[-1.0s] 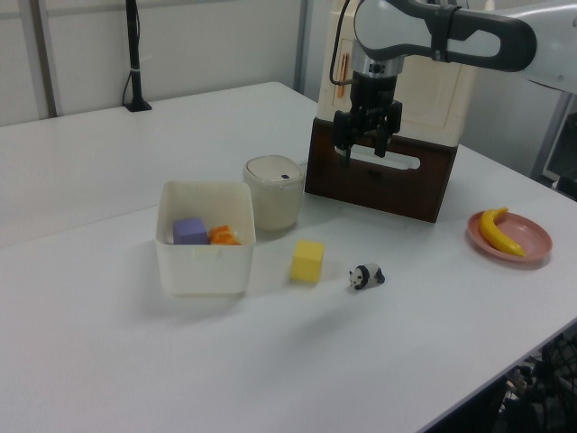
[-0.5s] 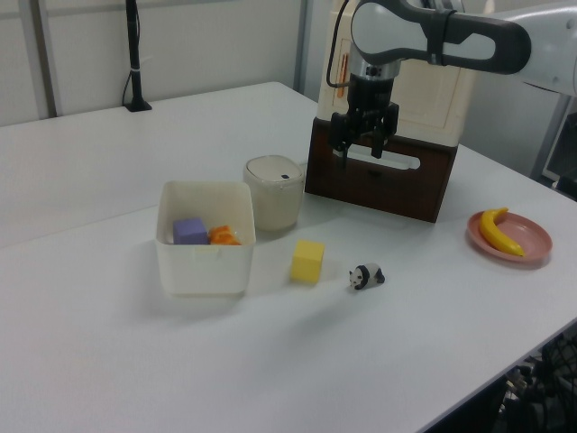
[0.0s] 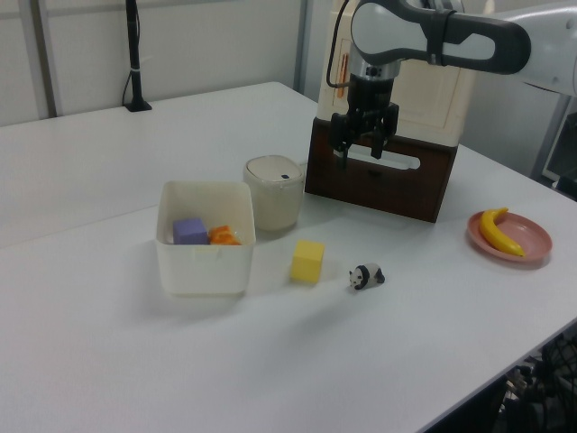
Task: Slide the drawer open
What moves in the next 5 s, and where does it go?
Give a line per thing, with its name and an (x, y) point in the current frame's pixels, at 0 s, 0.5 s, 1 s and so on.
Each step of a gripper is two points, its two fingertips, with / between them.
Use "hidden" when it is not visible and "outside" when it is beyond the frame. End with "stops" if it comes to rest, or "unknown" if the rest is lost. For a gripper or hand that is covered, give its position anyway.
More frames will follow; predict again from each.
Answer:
gripper: (375, 157)/(342, 167) (373, 159)/(343, 168) (373, 159)/(343, 168) (373, 159)/(343, 168) (372, 161)/(343, 170) (373, 159)/(347, 169) (382, 143)/(364, 160) (375, 148)/(359, 167) (380, 161)/(365, 180) (377, 166)/(362, 185) (368, 177)/(355, 196)

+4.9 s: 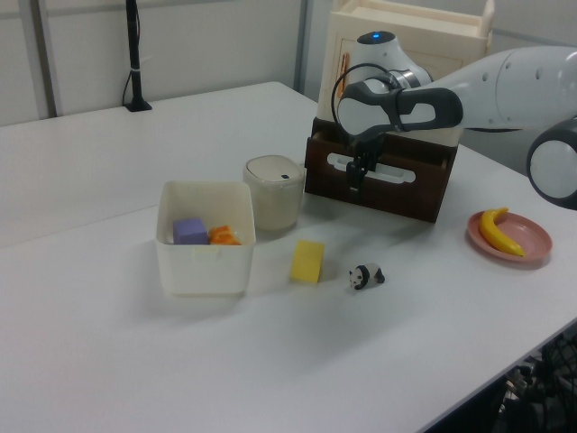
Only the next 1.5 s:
gripper: (369, 176)/(356, 194) (353, 184)/(342, 203) (344, 165)/(331, 184) (342, 159)/(321, 175)

